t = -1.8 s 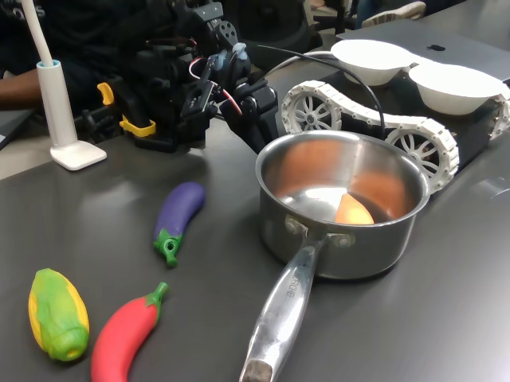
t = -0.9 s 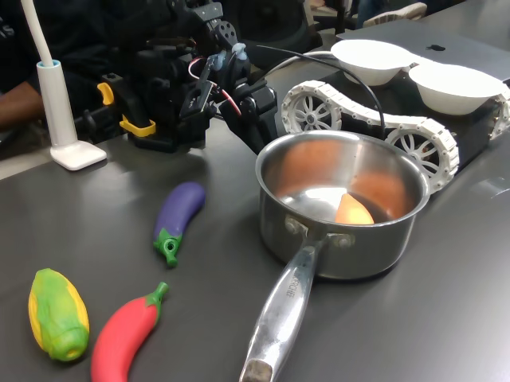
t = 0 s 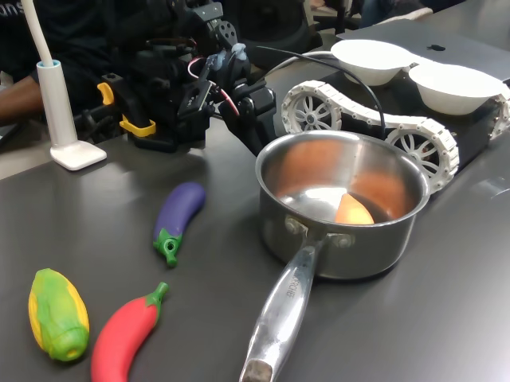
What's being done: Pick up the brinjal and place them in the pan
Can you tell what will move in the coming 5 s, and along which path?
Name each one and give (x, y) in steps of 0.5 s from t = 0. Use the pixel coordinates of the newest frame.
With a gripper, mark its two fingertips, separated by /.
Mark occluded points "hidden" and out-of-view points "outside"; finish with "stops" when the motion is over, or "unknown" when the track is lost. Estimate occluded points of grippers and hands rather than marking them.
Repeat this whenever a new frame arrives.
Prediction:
black robot gripper: (267, 165)/(273, 164) (262, 165)/(268, 164) (257, 156)/(261, 156) (251, 132)/(255, 131) (247, 109)/(251, 109) (242, 95)/(246, 96) (227, 110)/(236, 107) (208, 134)/(224, 135) (189, 158)/(211, 166) (176, 166)/(203, 180) (168, 168)/(200, 184)

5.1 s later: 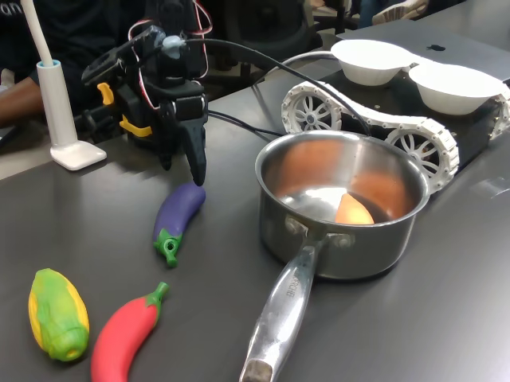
purple toy eggplant: (178, 218) (178, 218) (178, 218) (178, 218) (177, 218) (175, 218) (173, 218) (172, 214) (171, 209) (182, 182) (181, 129)
black robot gripper: (167, 169)/(199, 185) (163, 170)/(203, 188) (160, 186)/(201, 205) (164, 197)/(205, 216) (165, 203)/(205, 222) (163, 209)/(195, 226) (160, 214)/(186, 229) (162, 212)/(181, 226) (164, 210)/(176, 223) (180, 186)/(186, 199) (182, 135)/(186, 148)

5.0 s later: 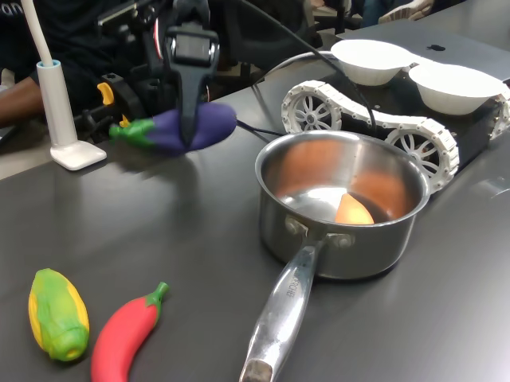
purple toy eggplant: (181, 129) (225, 90) (266, 87) (300, 108) (325, 126) (365, 161) (363, 176) (348, 173) stops
orange toy carrot: (355, 218) (355, 218) (355, 218) (355, 218) (355, 218) (351, 218) (343, 215) (339, 213) stops
black robot gripper: (182, 135)/(186, 148) (223, 94)/(233, 103) (259, 92)/(273, 98) (289, 115)/(308, 119) (311, 135)/(335, 135) (320, 150)/(352, 123) (319, 149)/(353, 99) (313, 128)/(340, 85) (305, 99)/(320, 75) (297, 70)/(300, 65) (285, 66)/(288, 59)

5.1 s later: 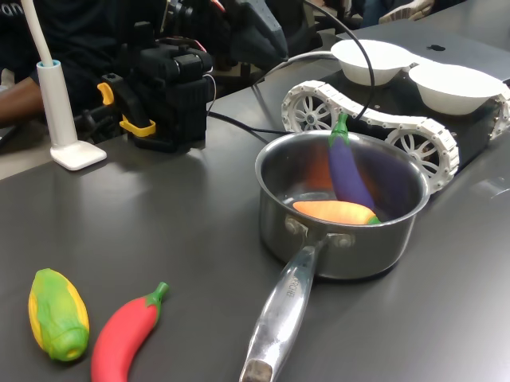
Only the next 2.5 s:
black robot gripper: (283, 65)/(286, 57) (275, 96)/(279, 93) (262, 147)/(266, 145) (258, 168)/(263, 166) stops

